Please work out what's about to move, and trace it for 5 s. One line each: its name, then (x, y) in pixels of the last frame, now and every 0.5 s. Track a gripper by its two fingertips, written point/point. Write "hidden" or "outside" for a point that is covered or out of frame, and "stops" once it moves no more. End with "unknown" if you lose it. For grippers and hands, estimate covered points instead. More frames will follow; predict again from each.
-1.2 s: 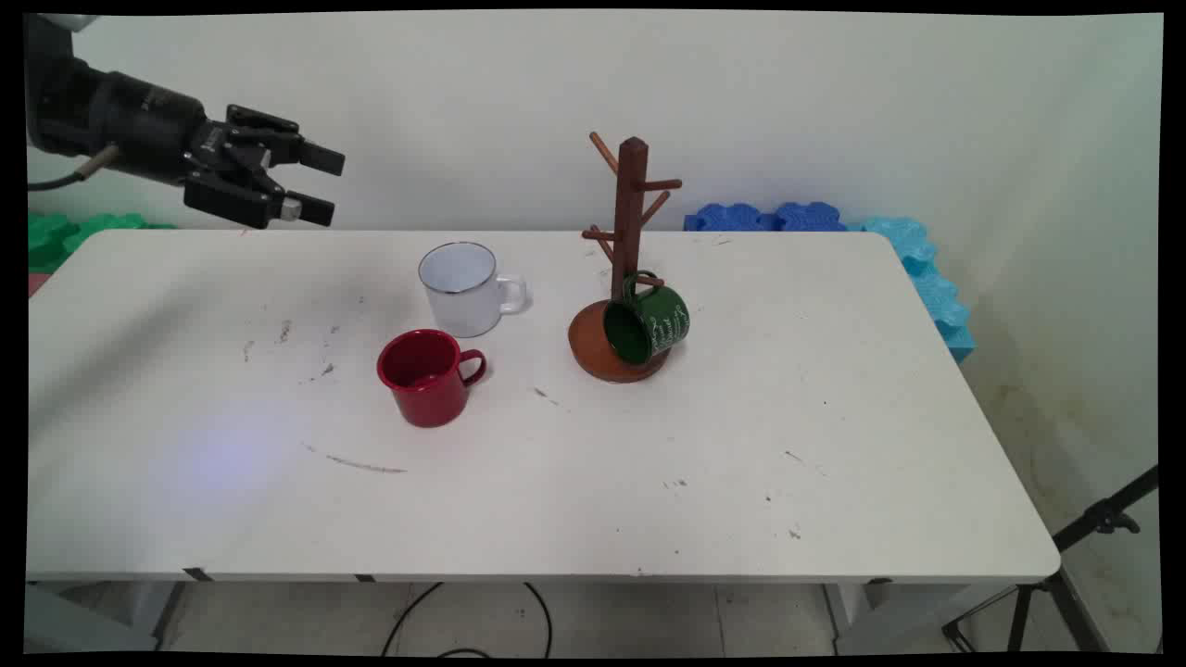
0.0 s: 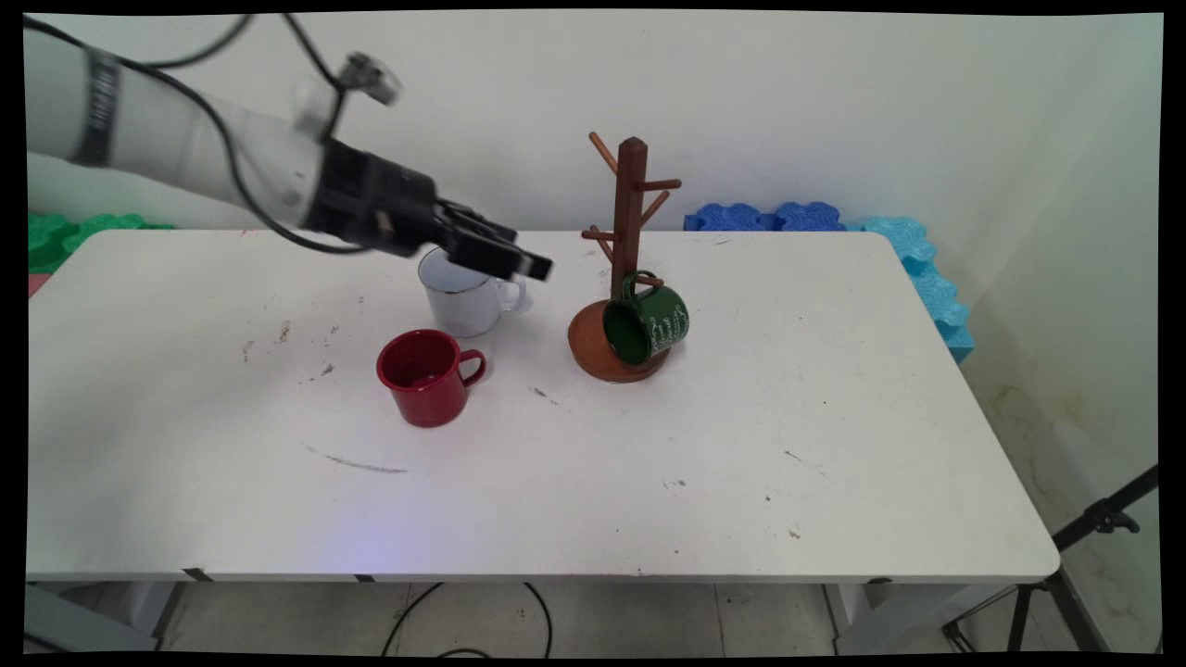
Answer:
green mug with white lettering: (647, 321) (647, 321) (647, 321) (647, 321) (647, 321) (647, 321) (650, 319) (658, 317) (670, 317) (675, 327) (659, 333)
black two-finger gripper: (549, 271)/(515, 239) (590, 324)/(557, 290) (630, 360)/(594, 325) (658, 365)/(619, 331) (680, 361)/(637, 326) (695, 353)/(651, 318) (691, 341)/(665, 320) (687, 337)/(677, 327) (695, 340)/(688, 332) (700, 351)/(693, 344) (678, 358)/(672, 351)

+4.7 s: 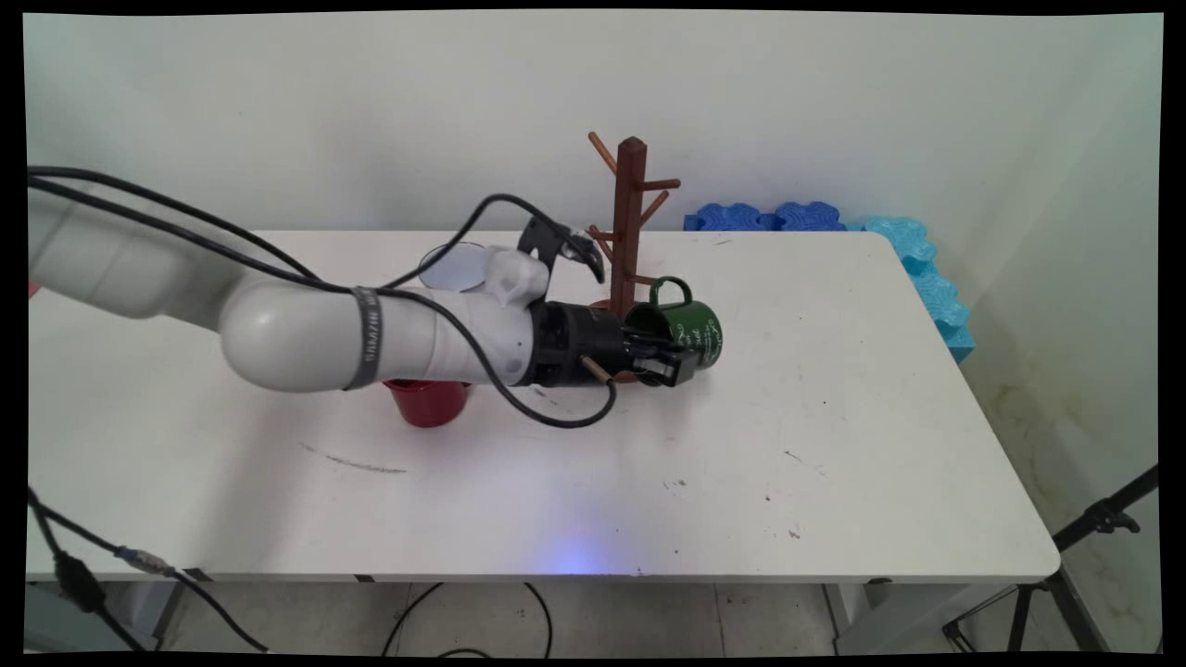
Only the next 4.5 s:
green mug with white lettering: (676, 332) (651, 333) (625, 329) (596, 323) (528, 333) (460, 353) (418, 396) (399, 431) (408, 447) (421, 454)
black two-finger gripper: (700, 356)/(693, 348) (667, 359)/(661, 352) (635, 355)/(630, 348) (599, 353)/(595, 345) (523, 365)/(522, 357) (447, 387)/(447, 379) (397, 431)/(399, 424) (373, 466)/(377, 459) (387, 484)/(391, 477) (402, 491)/(406, 484)

